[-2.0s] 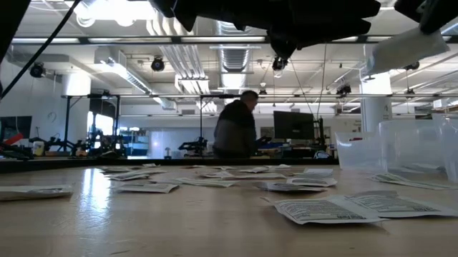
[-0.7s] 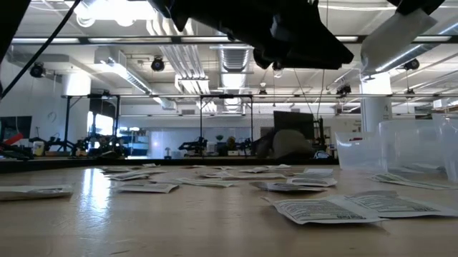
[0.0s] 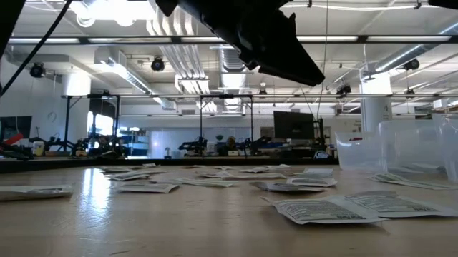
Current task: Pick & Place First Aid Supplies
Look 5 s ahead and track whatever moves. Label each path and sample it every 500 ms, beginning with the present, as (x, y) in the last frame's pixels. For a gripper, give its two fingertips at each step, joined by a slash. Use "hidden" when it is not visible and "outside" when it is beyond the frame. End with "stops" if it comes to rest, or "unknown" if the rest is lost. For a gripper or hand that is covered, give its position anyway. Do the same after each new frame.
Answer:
robot's left gripper: (313, 82)/(319, 80) (264, 111)/(264, 111) (207, 130)/(201, 132) (179, 86)/(174, 83) (158, 88)/(155, 86) (158, 92)/(158, 90) (144, 123)/(146, 122) (136, 140)/(135, 140) (93, 141)/(93, 132) (67, 166)/(74, 158) (49, 195)/(50, 191)
robot's right gripper: outside outside outside outside outside outside outside/(448, 15) (428, 20)/(419, 27) (424, 21)/(417, 26) stops

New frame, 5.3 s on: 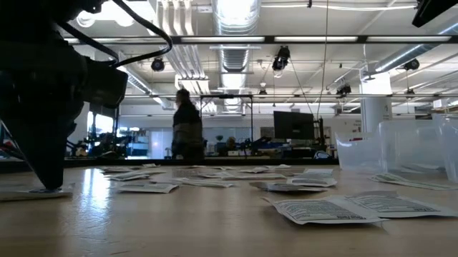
white square wipe packet: (33, 193) (37, 183) (47, 185) (82, 186) (88, 186) stops
robot's left gripper: (42, 208)/(43, 210) (37, 227)/(37, 229) (61, 213)/(61, 213) (84, 177)/(84, 177) (106, 144)/(106, 144) (130, 110)/(130, 110) (100, 134)/(89, 127) (146, 53)/(134, 34) (120, 117)/(112, 113) (95, 147)/(90, 149) (94, 180)/(88, 187)

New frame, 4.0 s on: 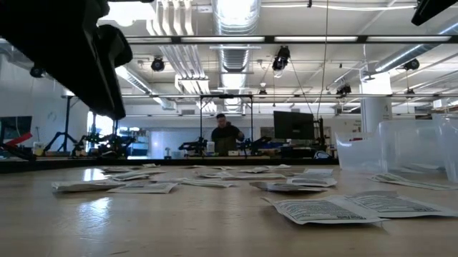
white square wipe packet: (88, 186) (88, 186) (88, 186) (88, 186) (79, 182) (71, 179) (71, 178) (73, 177) (75, 176) (95, 177) (121, 179)
robot's left gripper: (120, 117)/(112, 113) (95, 147)/(90, 149) (94, 180)/(88, 187) (88, 183)/(83, 191) (70, 185)/(64, 194) (87, 178)/(87, 179) (97, 155)/(97, 155) (59, 153)/(59, 153) (57, 183)/(57, 183) (77, 189)/(77, 189) (99, 193)/(99, 193)
robot's right gripper: (423, 18)/(417, 23) (423, 18)/(416, 23) (423, 18)/(417, 23) (423, 18)/(416, 23) (423, 19)/(416, 24) (423, 18)/(417, 22) (423, 18)/(416, 23) (423, 16)/(416, 21) (420, 10)/(413, 15) (391, 18)/(384, 26) (359, 21)/(354, 30)

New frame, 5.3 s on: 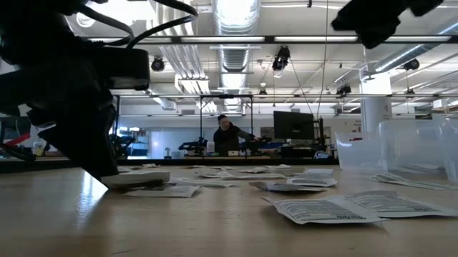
white square wipe packet: (136, 179) (147, 181) (158, 183) (169, 186) (163, 184) (163, 183) (165, 182) (171, 178) (183, 175) (227, 124) (277, 88)
printed white medicine sachet: (162, 191) (169, 191) (176, 192) (182, 193) (181, 193) (182, 193) (185, 192) (189, 192) (197, 191) (223, 192) (229, 193)
robot's left gripper: (111, 192)/(111, 192) (132, 184)/(132, 184) (152, 170)/(152, 170) (152, 170)/(152, 170) (145, 179)/(145, 179) (138, 191)/(138, 191) (141, 190)/(141, 190) (147, 187)/(147, 187) (149, 187)/(149, 187) (152, 182)/(152, 182) (157, 178)/(157, 178)
robot's right gripper: (339, 23)/(334, 29) (298, 80)/(293, 82) (262, 102)/(253, 100) (237, 105)/(224, 102) (195, 187)/(184, 177) (190, 161)/(181, 153) (192, 169)/(185, 162) (194, 172)/(188, 166) (201, 176)/(201, 176) (243, 126)/(242, 126) (307, 56)/(307, 56)

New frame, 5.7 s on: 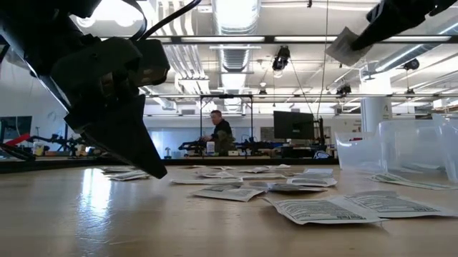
white square wipe packet: (348, 47) (371, 79) (384, 108) (387, 122) hidden hidden hidden hidden hidden hidden hidden
robot's left gripper: (164, 175)/(164, 175) (181, 169)/(181, 169) (214, 137)/(214, 137) (222, 128)/(222, 128) (229, 125)/(229, 125) (245, 102)/(245, 102) (245, 104)/(246, 103) (204, 108)/(208, 105) (185, 121)/(198, 112) (192, 145)/(206, 137) (193, 160)/(208, 153)
robot's right gripper: (353, 50)/(353, 50) (375, 78)/(375, 78) (394, 114)/(394, 114) (394, 126)/(395, 126) (396, 133)/(396, 133) (399, 139)/(400, 138) (394, 126)/(395, 126) (385, 95)/(386, 98) (396, 87)/(395, 90) stops

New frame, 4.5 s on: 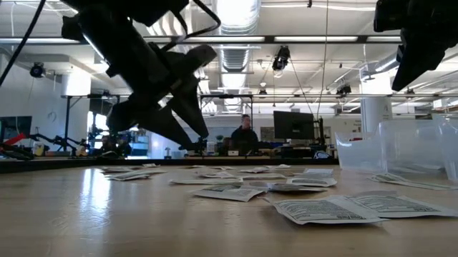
thin white bandage packet: (217, 175) (217, 175) (209, 175) (201, 174) (200, 169) (209, 156) (218, 143) (237, 104) (240, 79) (237, 72) (237, 67)
robot's left gripper: (192, 145)/(206, 137) (193, 160)/(208, 153) (191, 177)/(207, 172) (192, 173)/(202, 171) (190, 176)/(193, 175) (200, 172)/(200, 172) (211, 143)/(211, 143) (239, 104)/(239, 104) (233, 80)/(233, 80) (229, 71)/(229, 71) (232, 63)/(232, 63)
robot's right gripper: (396, 87)/(395, 90) (395, 87)/(394, 89) (393, 85)/(392, 88) (392, 85)/(391, 87) (392, 85)/(391, 87) (393, 84)/(392, 87) (399, 78)/(398, 82) (380, 44)/(377, 51) (333, 47)/(329, 55) (289, 38)/(290, 49) (264, 32)/(270, 43)

